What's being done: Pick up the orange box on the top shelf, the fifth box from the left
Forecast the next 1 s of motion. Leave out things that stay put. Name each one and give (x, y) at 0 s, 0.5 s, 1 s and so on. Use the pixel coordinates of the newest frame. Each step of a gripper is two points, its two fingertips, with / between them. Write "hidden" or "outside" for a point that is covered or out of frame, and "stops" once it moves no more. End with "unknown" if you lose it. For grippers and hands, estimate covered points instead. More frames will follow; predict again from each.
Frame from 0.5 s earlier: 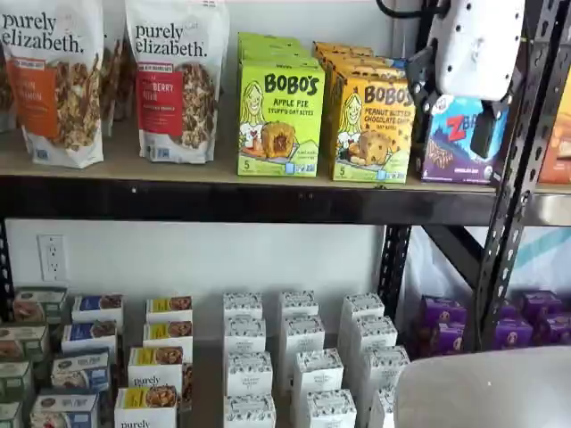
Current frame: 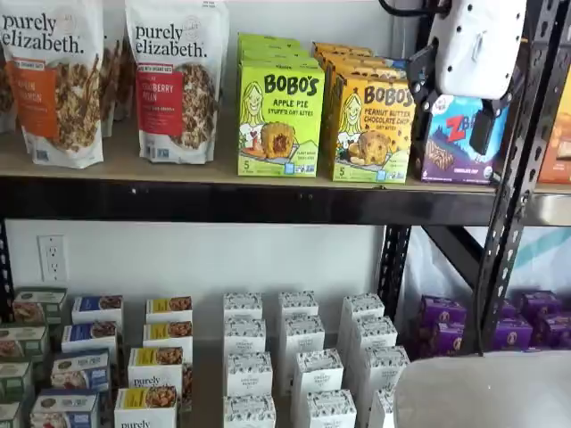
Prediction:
robot gripper: (417, 141)/(478, 153) (410, 132)/(468, 140) (395, 108)/(449, 115)

